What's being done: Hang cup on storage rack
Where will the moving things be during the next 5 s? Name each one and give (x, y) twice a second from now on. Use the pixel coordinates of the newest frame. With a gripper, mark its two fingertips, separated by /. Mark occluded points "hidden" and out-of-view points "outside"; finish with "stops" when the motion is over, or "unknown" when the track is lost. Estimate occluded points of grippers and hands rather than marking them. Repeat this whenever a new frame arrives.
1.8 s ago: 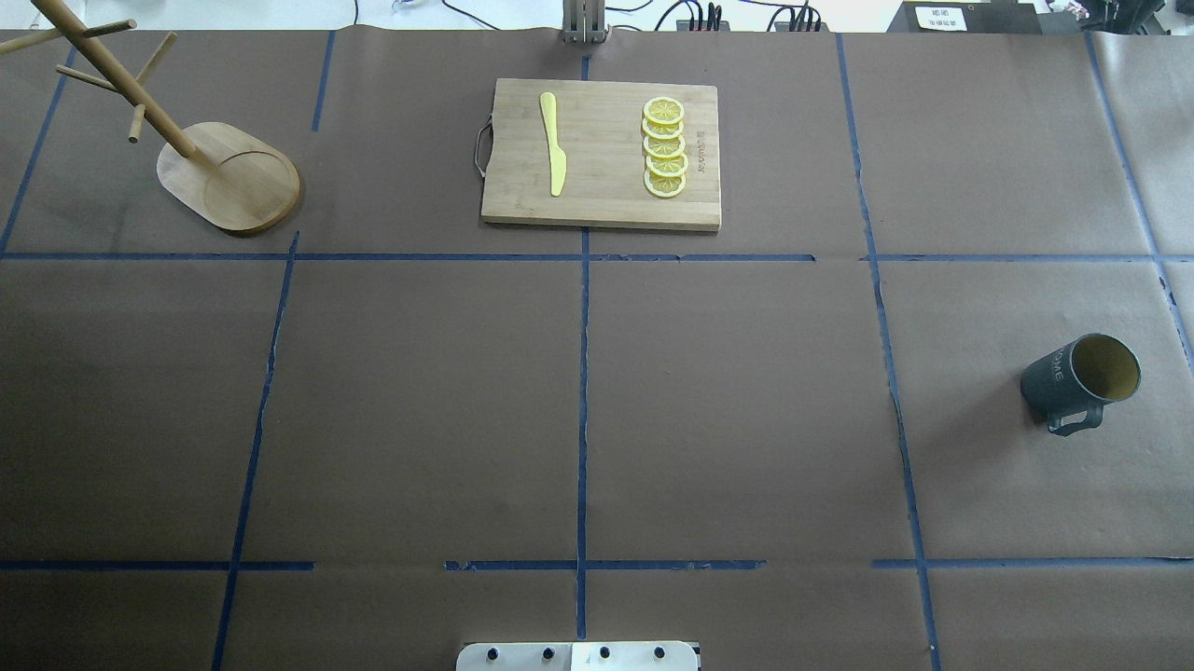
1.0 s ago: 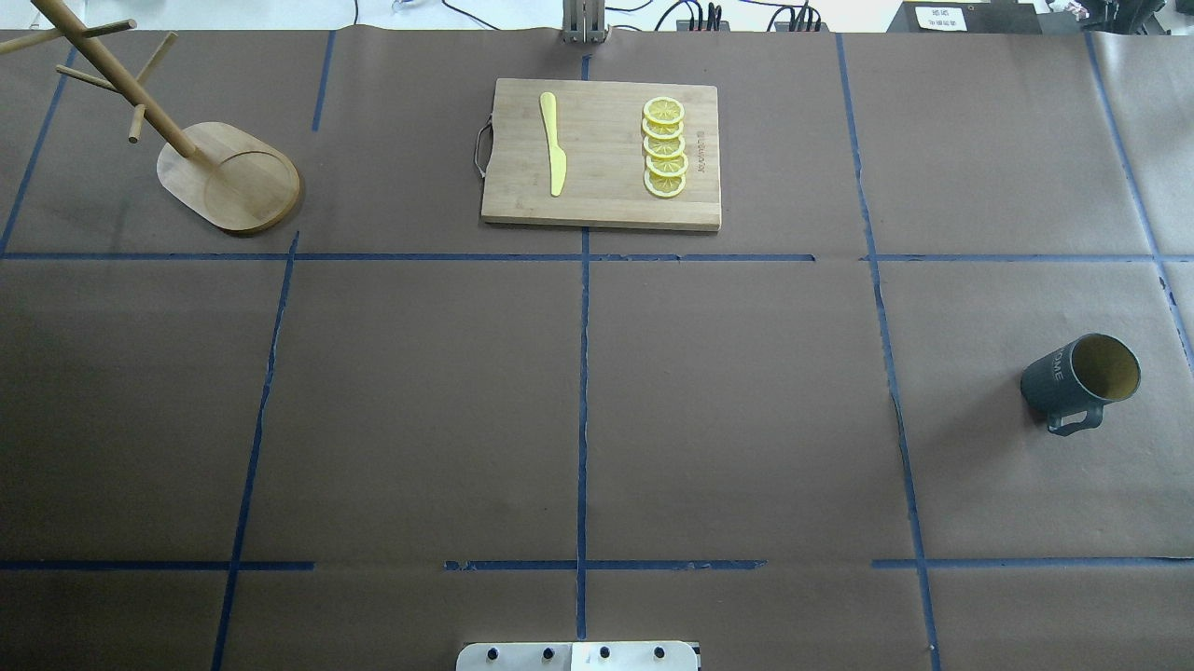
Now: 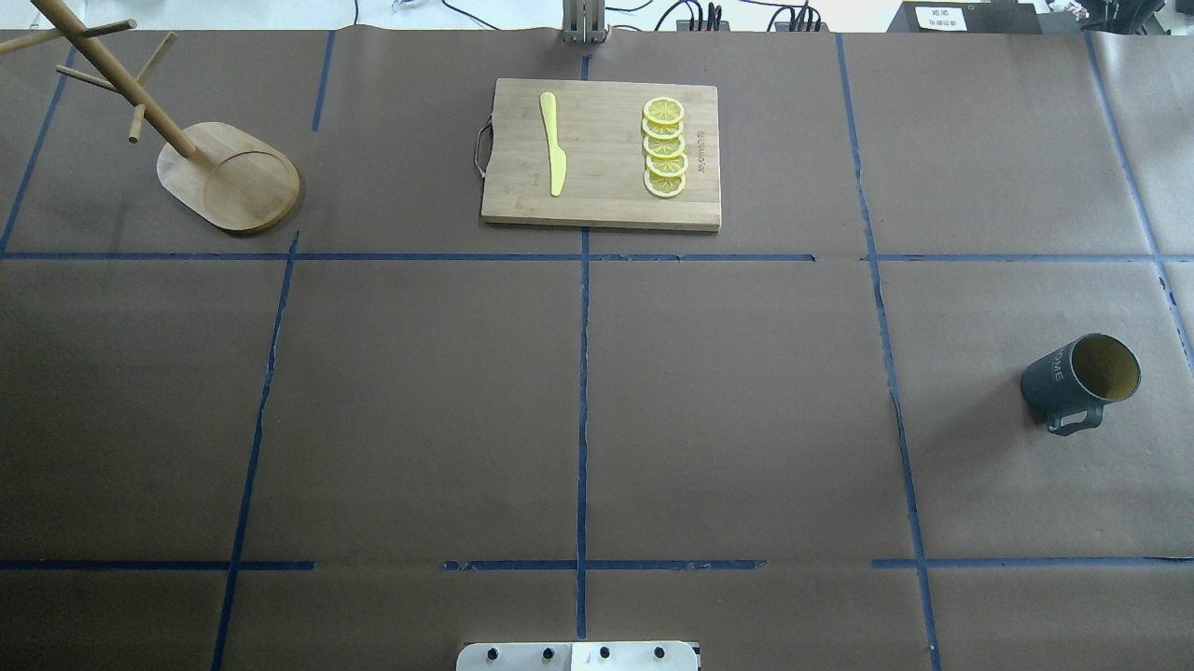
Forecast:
dark teal mug: (1080, 382) (1080, 382) (1078, 380) (1072, 372) (1060, 363) (977, 326) (825, 306) (686, 323) (614, 333) (593, 342) (592, 352)
robot's right gripper: outside (1175, 341)/outside (1125, 363)/outside (1115, 375)/(1174, 376) (1105, 351)/(1110, 351) (1003, 313)/(1006, 313) (840, 302)/(843, 303) (712, 325)/(715, 326) (646, 330)/(649, 331) (626, 336)/(629, 337) (617, 343)/(630, 347)

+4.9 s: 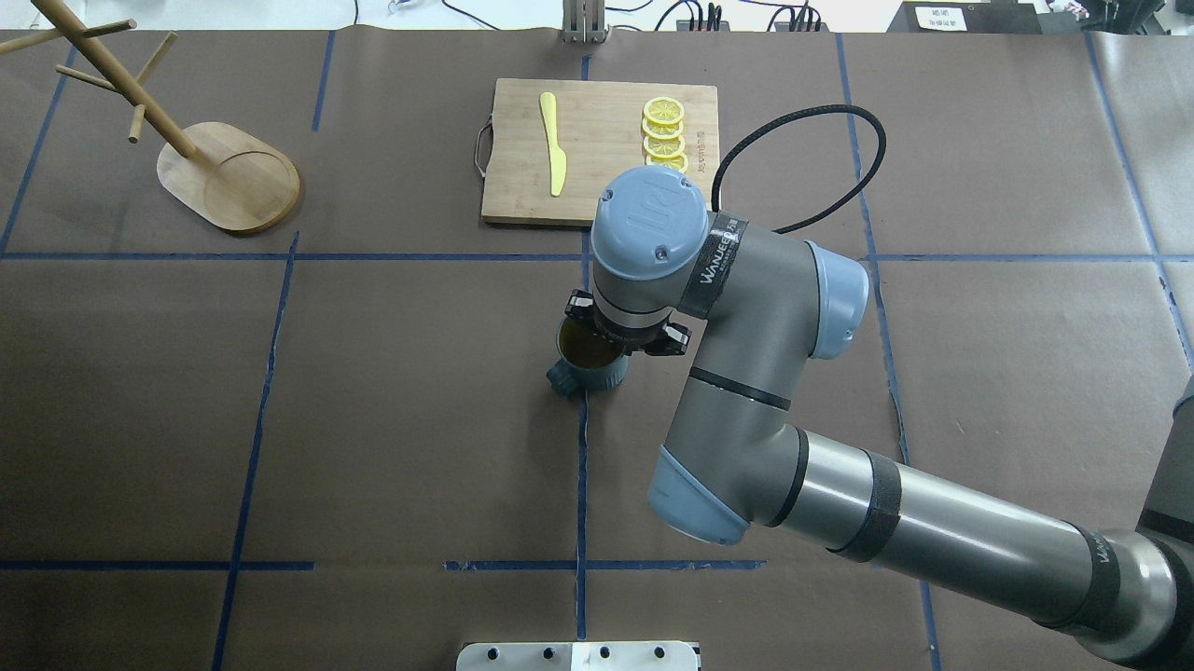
robot's left gripper: outside outside outside outside (115, 218)/(163, 258) (246, 240)/(299, 280) (394, 290)/(447, 335) (461, 341)/(513, 386) (495, 370)/(546, 415) (517, 373)/(565, 414) (528, 375)/(570, 411)
robot's right gripper: (620, 344)/(628, 347) (602, 330)/(641, 344) (673, 258)/(748, 293) (784, 238)/(862, 272) (822, 243)/(900, 277) (830, 242)/(908, 277) (852, 230)/(931, 263) (922, 220)/(1004, 248) (987, 203)/(1072, 227) (1013, 194)/(1101, 215) (1015, 193)/(1104, 214)

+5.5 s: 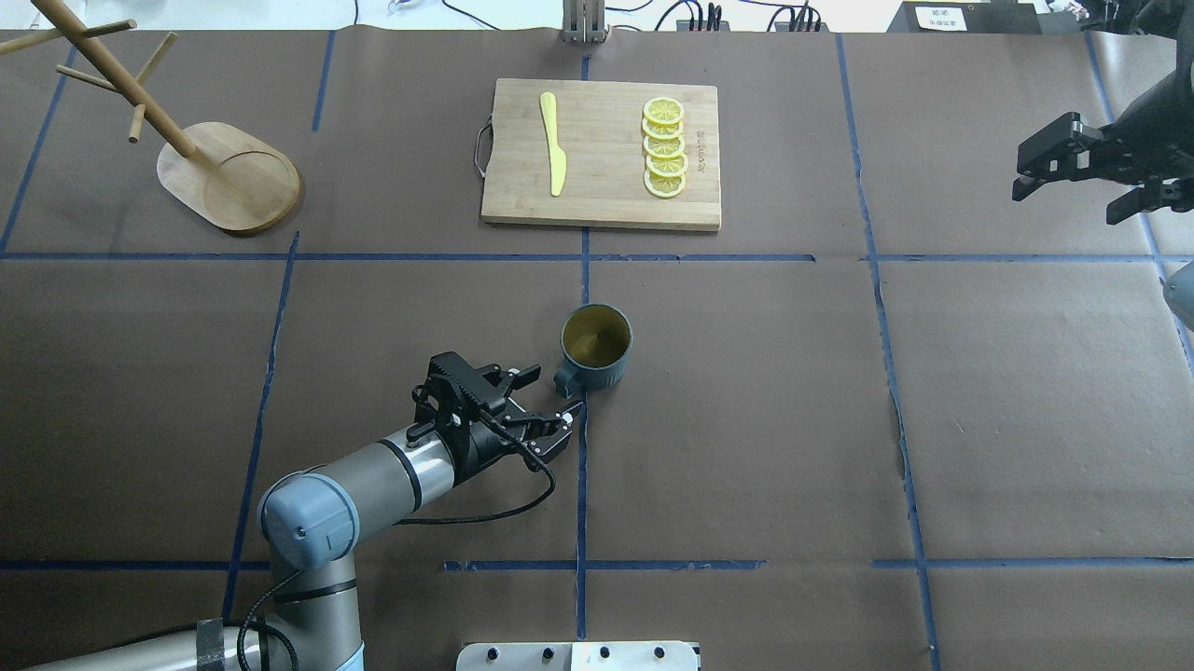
dark teal mug: (595, 349) (595, 349) (595, 348) (590, 343) (583, 286) (563, 215) (499, 120) (424, 87) (350, 60) (292, 37) (237, 17)
robot's left gripper: (536, 372)/(573, 403) (549, 366)/(582, 393) (551, 370)/(574, 391) (557, 374)/(568, 384) (556, 330)/(568, 340) (537, 253)/(549, 261) (477, 162)/(489, 163) (399, 127)/(408, 122) (332, 98)/(336, 87) (272, 52)/(270, 35) (225, 34)/(217, 15)
robot's right gripper: (1019, 194)/(1107, 214) (1022, 196)/(1110, 216) (1022, 197)/(1110, 217) (1021, 197)/(1110, 217) (1029, 197)/(1118, 218) (1075, 205)/(1166, 223) (1107, 203)/outside (1121, 196)/outside (1126, 191)/outside (1129, 187)/outside (1140, 181)/outside

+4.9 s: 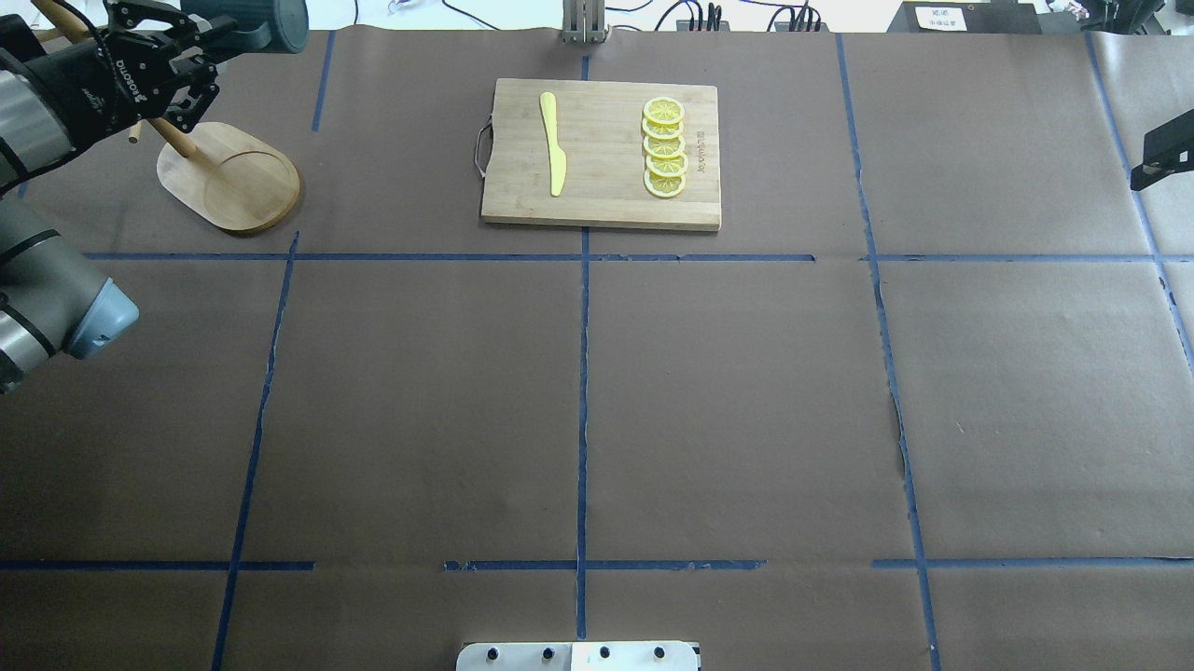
dark teal mug: (246, 19) (193, 8) (175, 15) (155, 29) (141, 35) (133, 32) (139, 41) stops
robot's left gripper: (235, 37)/(228, 19) (174, 19)/outside (155, 23)/(142, 4) (133, 46)/(119, 28) (117, 45)/(103, 27) (116, 44)/(102, 26) (125, 58)/(95, 19) (127, 77)/(72, 7) (109, 96)/(45, 14) (61, 121)/(15, 45) outside
robot's right gripper: (1138, 182)/outside (1147, 177)/outside (1148, 175)/outside (1148, 175)/outside (1148, 175)/outside (1147, 174)/outside (1146, 173)/outside (1147, 173)/outside (1147, 174)/outside (1151, 177)/outside (1164, 182)/outside

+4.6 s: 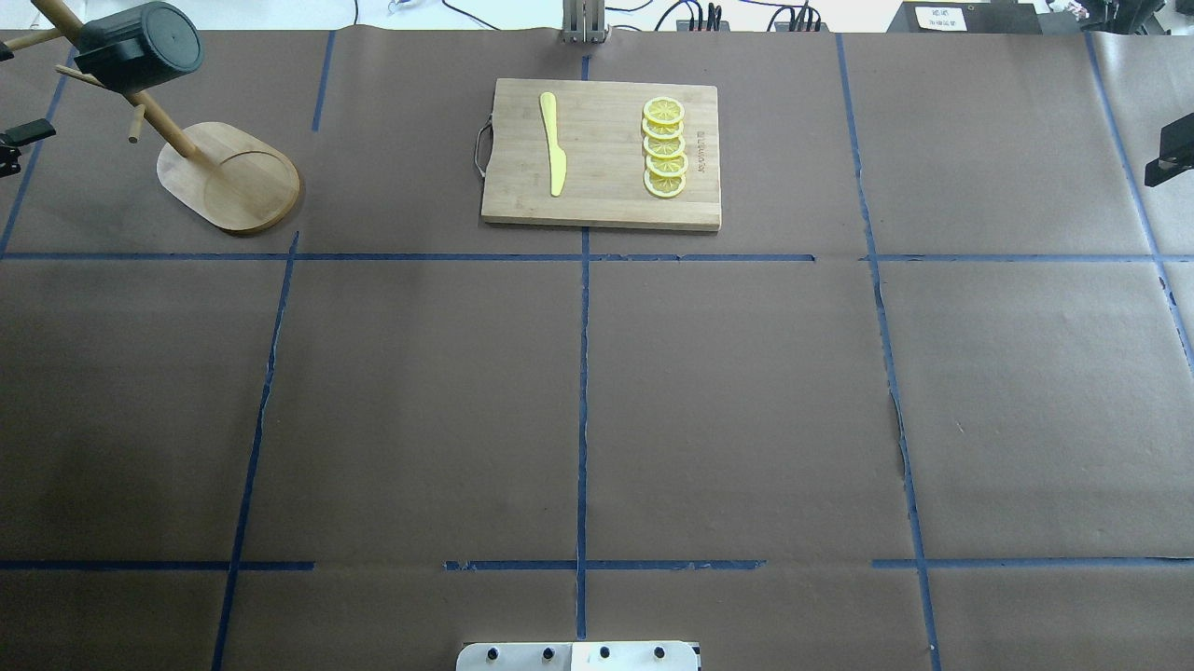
robot's left gripper: (41, 118)/(3, 46) outside outside outside outside outside outside outside outside outside outside
robot's right gripper: (1152, 178)/outside (1177, 183)/outside outside outside outside outside outside outside outside outside outside

